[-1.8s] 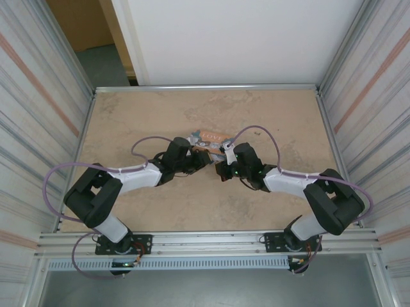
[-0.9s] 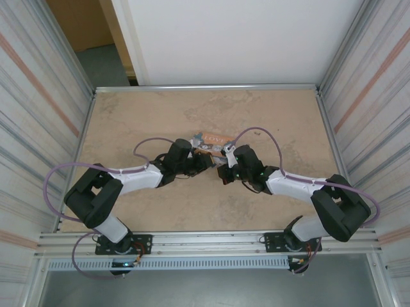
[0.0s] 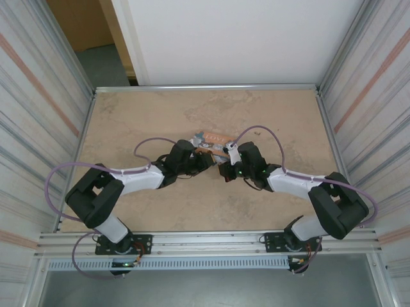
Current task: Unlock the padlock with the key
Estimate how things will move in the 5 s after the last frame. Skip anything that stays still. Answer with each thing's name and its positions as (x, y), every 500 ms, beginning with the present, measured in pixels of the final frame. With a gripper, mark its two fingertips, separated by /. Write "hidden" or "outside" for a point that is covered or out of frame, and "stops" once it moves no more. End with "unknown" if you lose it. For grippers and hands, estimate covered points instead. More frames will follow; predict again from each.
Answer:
orange LOVE tin box: (214, 146) (214, 144) (212, 143) (213, 143) (216, 147) (222, 150) (222, 151) (224, 152) (223, 150) stops
small blue padlock: (215, 161) (215, 160) (213, 158) (214, 158) (218, 165) (222, 169) (222, 170) (223, 172) (221, 169) stops
robot's left gripper: (212, 164)/(214, 162) (212, 161)/(215, 160) (211, 159)/(214, 157) (211, 159)/(214, 157) (217, 168)/(219, 167) (221, 173)/(223, 172) (221, 173)/(223, 172) (222, 174)/(225, 173) (222, 175)/(225, 174) (216, 168)/(219, 167) (219, 172)/(221, 170)
robot's right gripper: (218, 166)/(218, 166) (218, 164)/(218, 164) (216, 161)/(216, 161) (216, 161)/(216, 161) (222, 172)/(222, 172) (227, 178)/(227, 178) (227, 179)/(227, 179) (229, 182)/(229, 182) (230, 184)/(230, 184) (233, 191)/(233, 191) (228, 181)/(228, 181)

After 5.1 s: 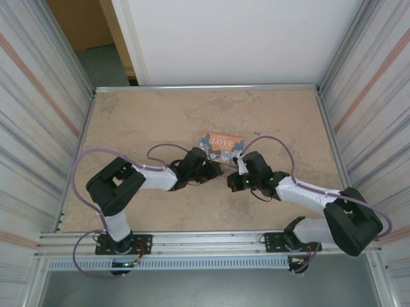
robot's right gripper: (227, 180)/(227, 180) (227, 183)/(227, 183) (225, 179)/(225, 179) (225, 180)/(225, 180) (225, 178)/(225, 178) (224, 176)/(224, 176) (223, 175)/(224, 175) stops

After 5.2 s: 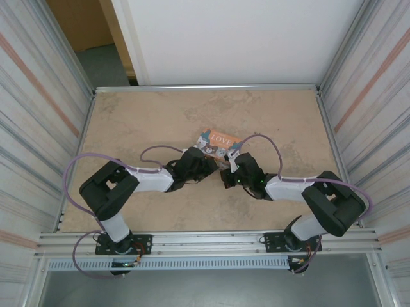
robot's right gripper: (221, 171)/(221, 171) (222, 173)/(222, 173) (224, 181)/(224, 181) (223, 175)/(223, 175) (223, 174)/(223, 174) (223, 175)/(223, 175) (222, 172)/(222, 172) (224, 168)/(224, 168) (224, 169)/(224, 169) (222, 166)/(222, 166) (223, 174)/(223, 174)

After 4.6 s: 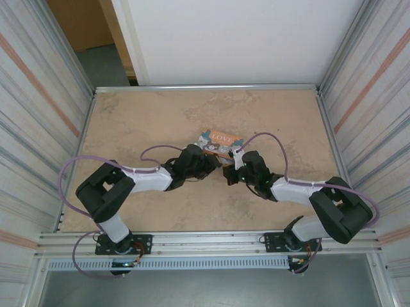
orange LOVE tin box: (220, 145) (221, 148) (222, 151) (221, 153) (221, 153) (221, 153) (221, 154) (220, 154) (219, 154) (216, 158) (213, 164)
small blue padlock: (219, 162) (218, 166) (218, 170) (217, 172) (217, 173) (216, 173) (215, 173) (214, 173) (214, 173) (208, 175) (202, 178)
small silver key: (224, 164) (223, 169) (222, 174) (220, 177) (219, 178) (218, 178) (218, 178) (217, 178) (217, 178) (212, 178) (206, 181)
robot's left gripper: (218, 165)/(220, 164) (218, 172)/(220, 170) (212, 177)/(219, 172) (193, 174)/(199, 168) (197, 178)/(201, 172) (206, 176)/(208, 171) (213, 176)/(215, 172) (216, 174)/(217, 172) (215, 173)/(215, 172) (210, 176)/(210, 174) (204, 177)/(205, 176)
robot's right gripper: (222, 167)/(222, 167) (223, 174)/(223, 174) (222, 175)/(222, 175) (223, 176)/(223, 176) (220, 177)/(220, 177) (219, 177)/(220, 177) (218, 177)/(218, 177) (218, 177)/(218, 177) (219, 172)/(224, 174) (232, 168)/(247, 164) (232, 179)/(247, 164)

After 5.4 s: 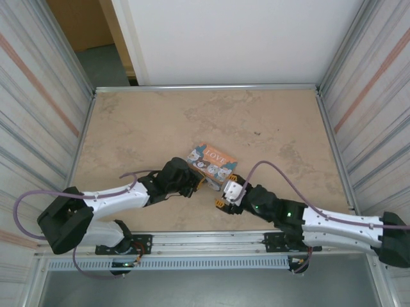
orange LOVE tin box: (211, 164) (211, 164) (213, 164) (213, 164) (213, 163) (214, 161) (215, 160) (218, 159) (223, 158) stops
small blue padlock: (201, 180) (201, 180) (201, 180) (201, 180) (202, 179) (205, 179) (209, 180) (220, 178) (227, 179) stops
small silver key: (205, 183) (205, 183) hidden hidden hidden hidden (215, 183) (224, 182) (231, 184) (229, 185) (227, 185)
robot's left gripper: (203, 180)/(204, 179) (204, 181)/(205, 180) (205, 182)/(206, 180) (205, 182)/(206, 181) (205, 182)/(206, 180) (207, 179)/(208, 177) (211, 181)/(211, 179) (205, 186)/(213, 175) (182, 161)/(194, 151) (189, 160)/(203, 155) (194, 165)/(208, 160)
robot's right gripper: (217, 197)/(226, 179) (209, 190)/(214, 179) (206, 188)/(209, 181) (207, 186)/(209, 183) (208, 183)/(209, 183) (211, 180)/(211, 180) (215, 183)/(215, 183) (224, 183)/(225, 183) (230, 186)/(230, 186) (232, 186)/(239, 185) (230, 174)/(241, 175)

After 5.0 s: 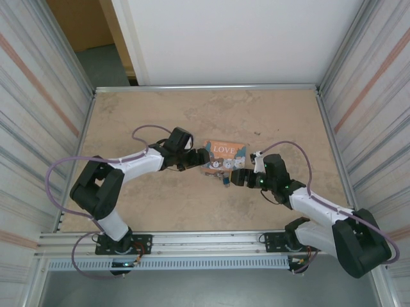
orange LOVE tin box: (224, 158) (213, 155) (208, 157) stops
small silver key: (227, 185) (222, 181) (221, 180) (221, 180) (221, 180) (221, 180) (220, 180) (217, 179) (218, 179) (222, 181) (225, 184)
robot's left gripper: (194, 165)/(208, 160) (192, 170)/(206, 165) (190, 173)/(203, 168) (197, 159)/(205, 157) (205, 160)/(207, 159) (205, 162)/(207, 161) (205, 162)/(206, 161) (205, 161)/(206, 161) (205, 161)/(206, 161) (205, 162)/(206, 161) (201, 161)/(207, 159)
robot's right gripper: (230, 175)/(241, 175) (223, 158)/(233, 159) (224, 152)/(236, 153) (224, 166)/(232, 168) (221, 168)/(227, 169) (218, 168)/(222, 169) (216, 168)/(219, 169) (219, 169)/(219, 169) (221, 168)/(221, 168) (225, 162)/(225, 162) (230, 163)/(230, 163)

